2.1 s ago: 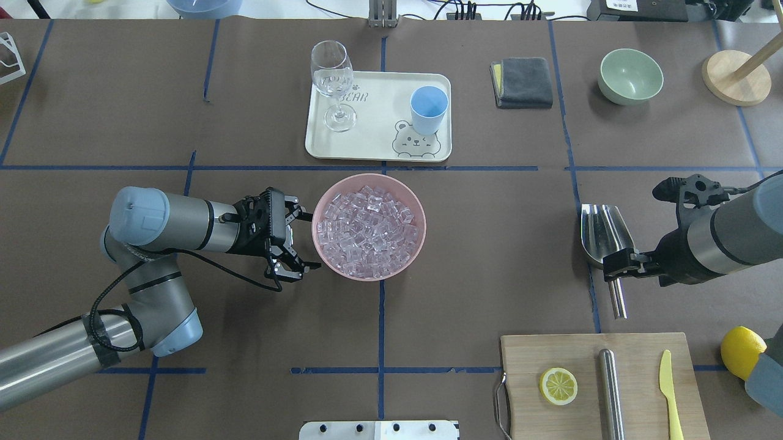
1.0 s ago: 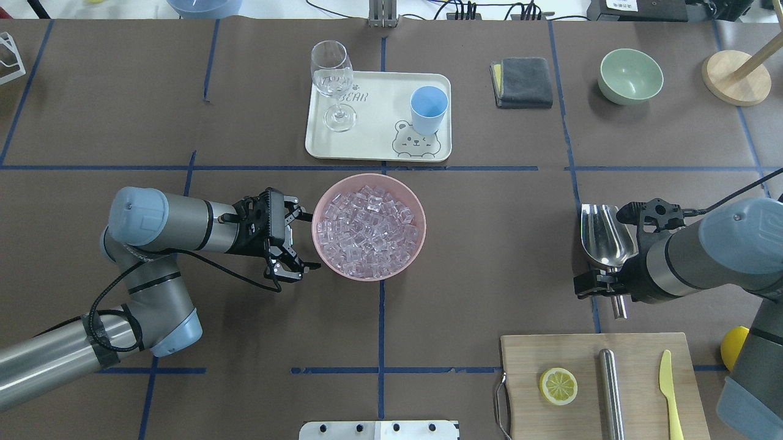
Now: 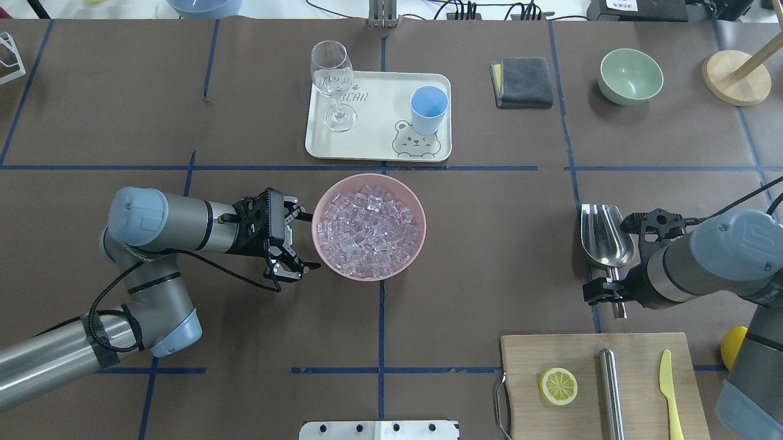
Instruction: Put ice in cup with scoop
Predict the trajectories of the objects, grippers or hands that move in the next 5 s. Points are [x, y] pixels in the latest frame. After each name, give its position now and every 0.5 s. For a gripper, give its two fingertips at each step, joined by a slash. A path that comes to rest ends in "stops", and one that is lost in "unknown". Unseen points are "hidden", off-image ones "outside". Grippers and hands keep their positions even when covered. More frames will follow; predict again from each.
metal scoop: [608, 249] [608, 249] [608, 249] [607, 248] [597, 241] [575, 225] [539, 211] [497, 208] [472, 219] [444, 230] hidden
robot's right gripper: [589, 301]/[638, 303] [590, 306]/[632, 307] [593, 307]/[628, 308] [606, 309]/[617, 309] [602, 307]/[614, 307] [603, 289]/[613, 284] [590, 262]/[597, 253] [559, 248]/[566, 238] [545, 250]/[551, 237] [503, 258]/[509, 245] [483, 261]/[489, 249]

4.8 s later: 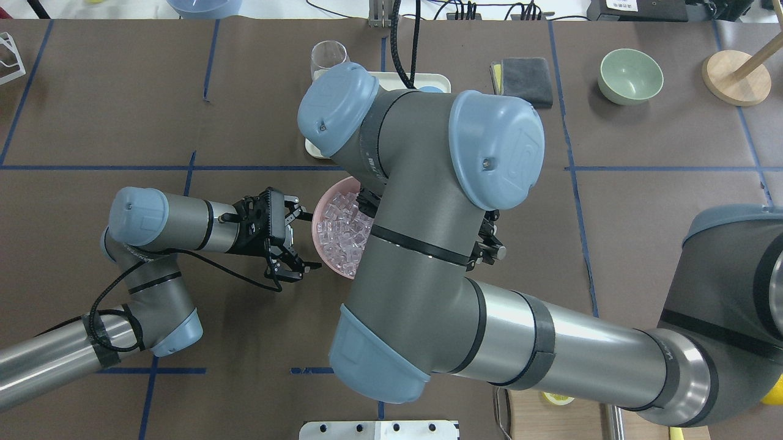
metal scoop: hidden hidden hidden hidden hidden hidden [388, 233] [390, 223] [415, 186] [449, 139] [461, 121]
robot's right gripper: [487, 261]/[494, 248] [474, 262]/[480, 249] [466, 269]/[472, 257] [450, 267]/[456, 255] [446, 267]/[451, 256] [443, 268]/[449, 258] [457, 272]/[462, 262] [459, 268]/[465, 258] [477, 243]/[484, 233] [505, 205]/[514, 197] [514, 182]/[525, 174]

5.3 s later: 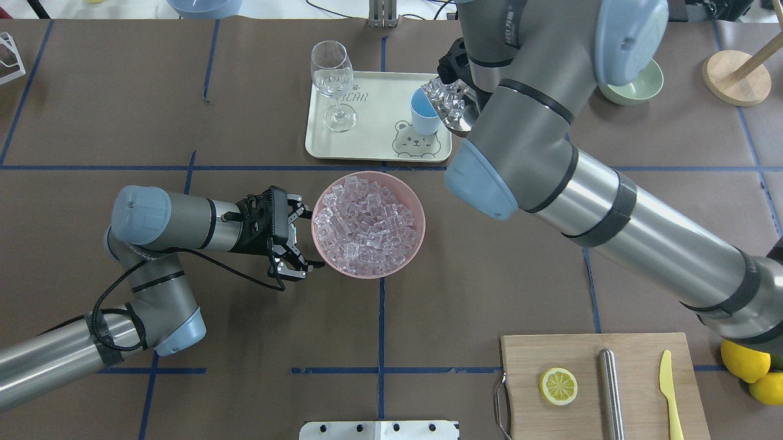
metal scoop: [465, 114] hidden hidden hidden hidden hidden hidden hidden hidden hidden [551, 101]
robot's right gripper: [509, 171]/[519, 164] [501, 151]/[510, 143] [520, 143]/[528, 134] [535, 140]/[543, 130] [539, 137]/[547, 126] [543, 133]/[550, 123] [545, 131]/[552, 121] [550, 121]/[557, 110] [549, 117]/[557, 107] [553, 124]/[563, 116] [594, 173]/[606, 168]

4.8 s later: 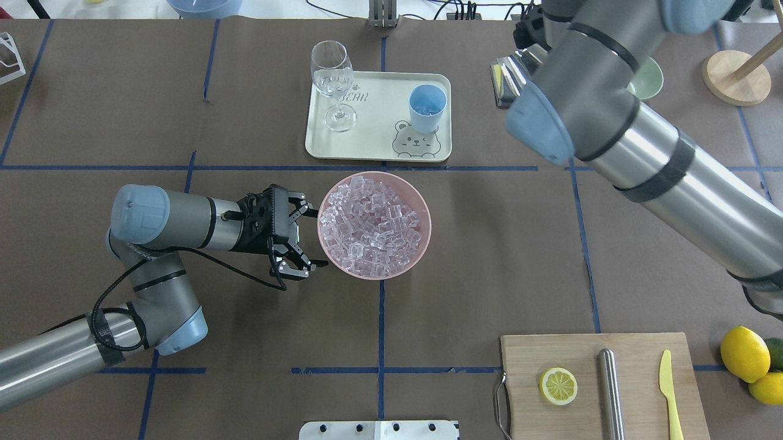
metal scoop: [526, 83] [604, 140] [618, 181] [623, 220] [626, 255] [616, 262] [610, 263] stops
robot's left gripper: [323, 218]/[325, 263] [323, 218]/[325, 263] [324, 218]/[326, 263] [325, 217]/[327, 263] [325, 217]/[327, 263] [325, 217]/[327, 263] [325, 217]/[327, 262] [326, 216]/[328, 262] [325, 216]/[328, 262] [323, 214]/[325, 260] [309, 199]/[313, 244]
robot's right gripper: [577, 152]/[589, 146] [625, 213]/[638, 210] [644, 264]/[658, 264] [631, 303]/[643, 303] [626, 325]/[637, 325] [618, 330]/[629, 330] [609, 328]/[624, 328] [596, 312]/[645, 313] [618, 236]/[668, 237] [715, 186]/[764, 176] outside

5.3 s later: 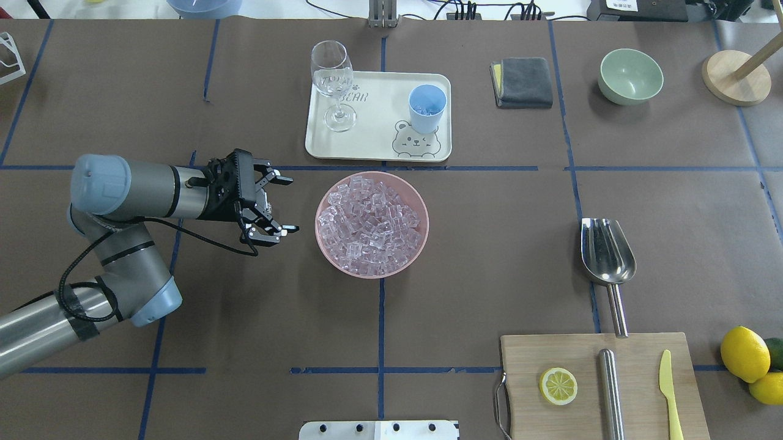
robot's left gripper: [290, 184]/[295, 228] [223, 132]/[233, 174] [126, 82]/[140, 124] outside/[17, 86] outside outside outside outside outside outside outside

